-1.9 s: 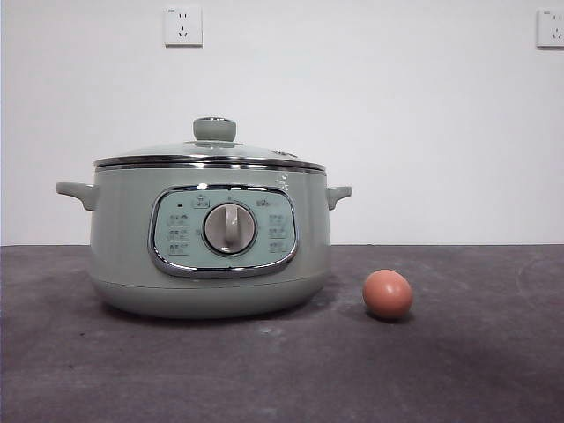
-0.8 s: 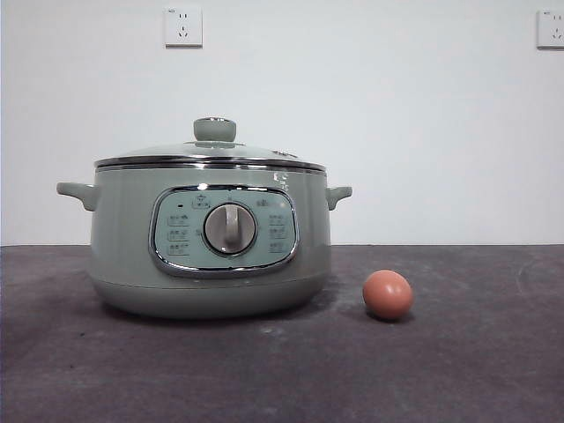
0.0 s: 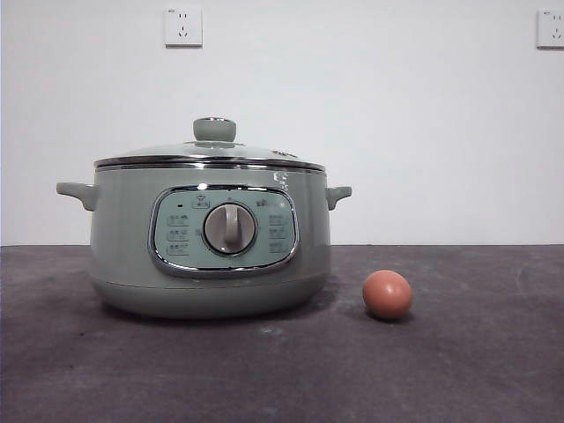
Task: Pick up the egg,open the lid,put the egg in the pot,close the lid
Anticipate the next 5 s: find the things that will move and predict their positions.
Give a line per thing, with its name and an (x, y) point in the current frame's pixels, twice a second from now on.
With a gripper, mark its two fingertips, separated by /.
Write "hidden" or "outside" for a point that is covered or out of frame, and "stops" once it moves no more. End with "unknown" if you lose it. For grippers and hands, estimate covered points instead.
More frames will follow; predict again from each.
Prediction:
brown egg: (388, 294) (388, 294) (388, 294) (389, 290) (408, 226) hidden hidden hidden hidden (425, 1) (272, 74)
glass pot lid with knob: (211, 149) (211, 149) (211, 149) (211, 149) (211, 149) (211, 149) (211, 149) (212, 149) (209, 132) (128, 23) hidden
left gripper: outside outside outside outside outside (74, 12)/(123, 0) (180, 116)/(238, 99) (196, 139)/(241, 134) (190, 117)/(232, 113) outside outside
right gripper: outside (390, 156)/(475, 193) (342, 270)/(424, 282) (361, 287)/(413, 291) (377, 233)/(429, 233) outside outside outside outside (398, 0)/(438, 14) (246, 75)/(289, 87)

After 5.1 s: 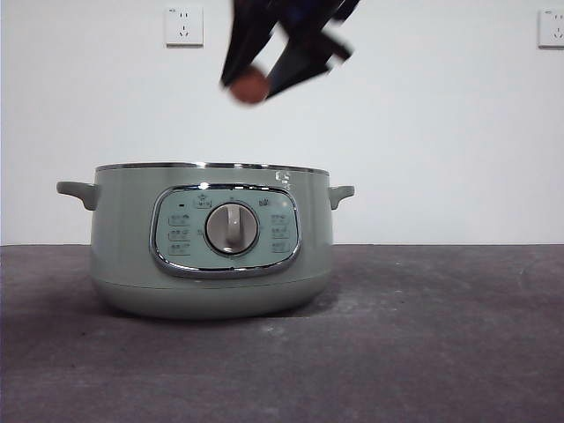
glass pot lid with knob: hidden hidden hidden (81, 0) (154, 79) (205, 139) (213, 146) stops
left gripper: outside outside outside outside (143, 51)/(187, 49) (190, 124)/(230, 124) (198, 135)/(238, 133) (196, 140)/(242, 136) (195, 140)/(249, 134) outside outside
right gripper: (224, 85)/(267, 98) (207, 211)/(250, 216) (199, 240)/(248, 243) outside outside outside outside outside outside outside outside

